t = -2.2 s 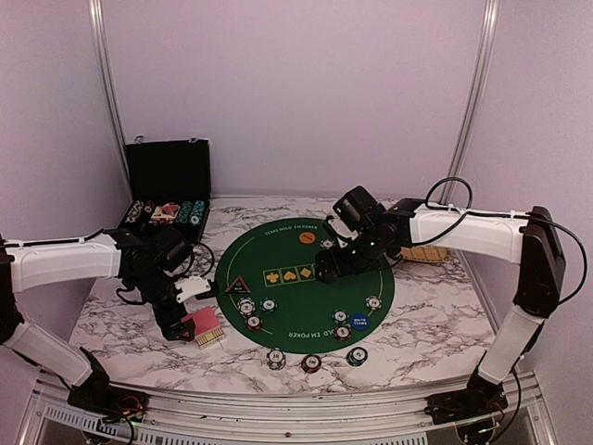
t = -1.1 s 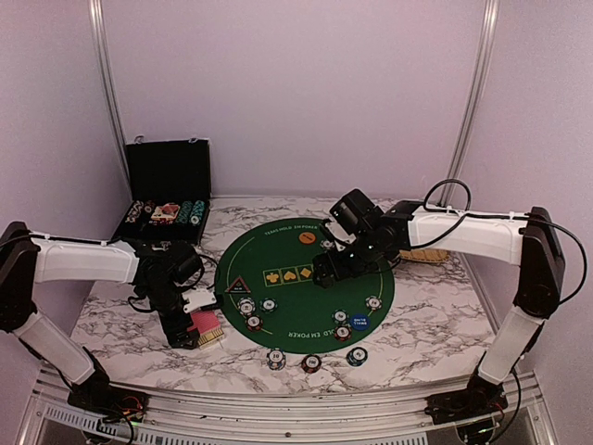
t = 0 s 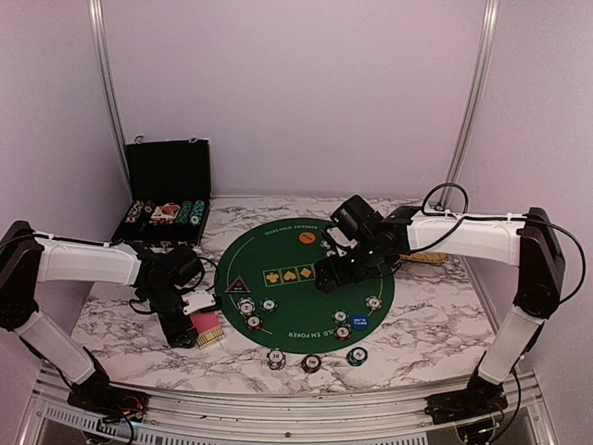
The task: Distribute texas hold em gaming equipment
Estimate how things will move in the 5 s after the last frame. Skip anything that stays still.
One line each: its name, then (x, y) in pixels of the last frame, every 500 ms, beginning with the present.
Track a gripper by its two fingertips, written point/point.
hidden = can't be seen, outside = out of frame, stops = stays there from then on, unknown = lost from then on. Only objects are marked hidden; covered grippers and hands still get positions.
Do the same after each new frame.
red-backed card deck: (201, 322) (203, 322) (205, 320) (205, 320) (204, 318) (207, 310) (214, 294) (222, 275) (224, 273) stops
red-backed playing card: (201, 321) (203, 321) (205, 319) (205, 319) (204, 317) (207, 309) (214, 293) (222, 274) (224, 272) stops
robot's left gripper: (181, 319)/(191, 346) (183, 321)/(192, 346) (184, 321)/(192, 341) (185, 321)/(192, 341) (184, 320)/(191, 340) (185, 313)/(192, 333) (196, 296)/(203, 317) (204, 277)/(212, 299) (207, 275)/(214, 297) stops
robot's right gripper: (316, 286)/(350, 276) (317, 286)/(349, 277) (315, 287)/(348, 278) (311, 288)/(343, 279) (304, 288)/(335, 283) (290, 286)/(318, 286) (265, 279)/(289, 285) (246, 270)/(262, 281) (239, 264)/(250, 278) (235, 265)/(245, 279) (228, 266)/(235, 277)

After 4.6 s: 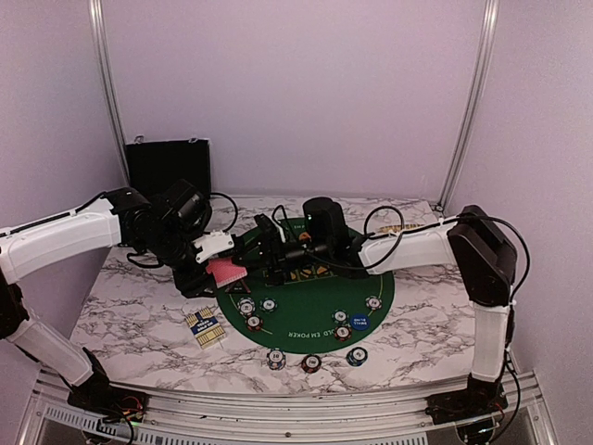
red-backed card deck: (227, 272) (228, 272) (229, 271) (221, 272) (215, 269) stops
red-backed playing card: (227, 271) (228, 271) (229, 270) (221, 271) (215, 268) stops
robot's left gripper: (209, 273)/(216, 295) (209, 273)/(217, 295) (207, 260)/(219, 295) (203, 245)/(212, 285) (211, 253)/(219, 293) stops
robot's right gripper: (233, 262)/(242, 276) (228, 266)/(232, 275) (230, 268)/(232, 272) (225, 269)/(227, 272) (217, 266)/(219, 269) (217, 265)/(219, 269) (217, 264)/(219, 268) (217, 265)/(219, 269) (213, 261)/(219, 270) (212, 268)/(215, 275) (212, 273)/(214, 276)

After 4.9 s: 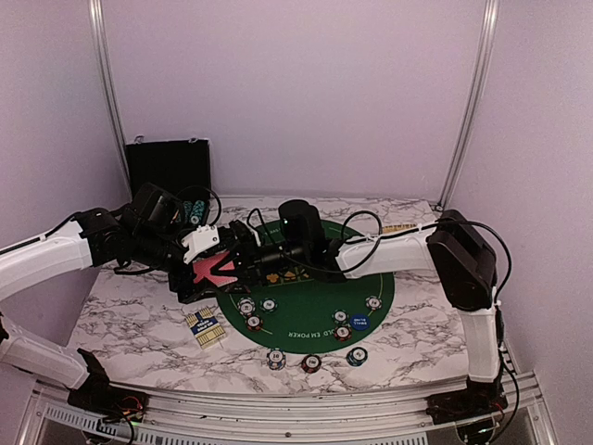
red-backed playing card: (214, 268) (214, 268) (214, 269) (214, 268) (214, 268) (214, 269) (215, 270) (217, 271) (221, 269) (227, 266) (232, 263)
robot's left gripper: (213, 257)/(222, 294) (213, 257)/(221, 291) (214, 262)/(219, 288) (213, 262)/(219, 287) (213, 262)/(219, 287) (212, 265)/(217, 290) (209, 269)/(215, 293) (208, 268)/(214, 292) stops
robot's right gripper: (212, 273)/(214, 276) (210, 269)/(211, 273) (211, 273)/(213, 276) (209, 273)/(218, 285) (206, 269)/(217, 283) (211, 272)/(222, 285) (214, 274)/(222, 284) (221, 269)/(228, 276) (227, 268)/(231, 272) (233, 266)/(234, 267) (244, 262)/(244, 262)

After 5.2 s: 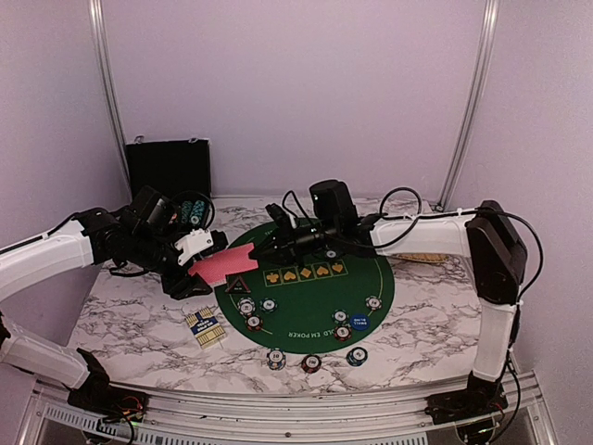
robot's right gripper: (251, 256)/(251, 256) (266, 240)/(266, 240) (255, 248)/(255, 248) (249, 256)/(249, 256) (248, 256)/(248, 256) (247, 257)/(247, 257) (247, 266)/(247, 266) (241, 259)/(253, 266) (249, 249)/(273, 260) (233, 266)/(250, 282) (221, 259)/(235, 276)

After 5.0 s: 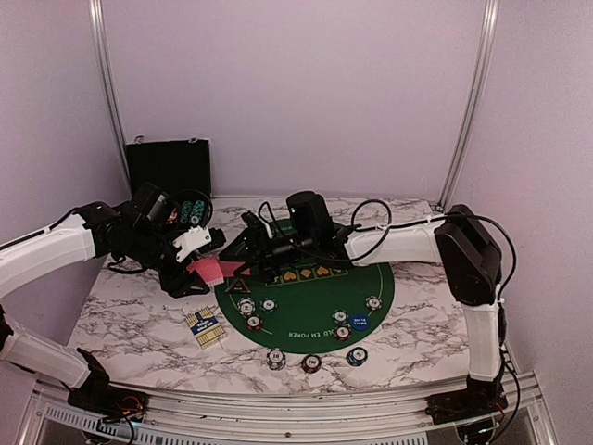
red-backed playing card: (205, 270) (207, 269) (208, 268) (213, 266) (217, 265) (218, 265) (218, 264) (227, 256) (265, 229) (311, 213) (311, 220)
robot's right gripper: (220, 259)/(234, 276) (207, 262)/(221, 279) (197, 267)/(210, 283) (204, 267)/(215, 280) (215, 265)/(224, 276) (227, 256)/(234, 265) (229, 258)/(231, 263) (236, 255)/(236, 255) (285, 215)/(285, 215) (324, 209)/(324, 209) (321, 217)/(321, 217)

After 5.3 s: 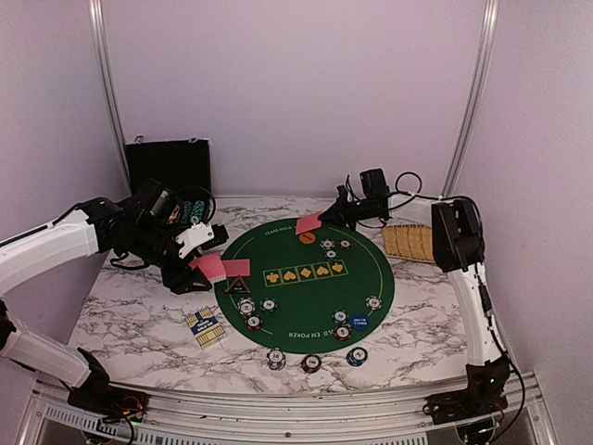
red-backed playing card: (208, 267) (208, 267) (208, 267) (208, 267) (208, 267) (208, 265) (208, 266) (209, 266) (210, 267) (217, 266) (225, 268)
robot's right gripper: (319, 219)/(319, 219) (316, 222)/(320, 228) (319, 219)/(333, 230) (297, 209)/(317, 223) (243, 257)/(261, 272) (219, 265)/(235, 282) (210, 261)/(224, 279) (197, 261)/(210, 280) (198, 268)/(211, 284) (209, 265)/(217, 276) (219, 264)/(224, 272)

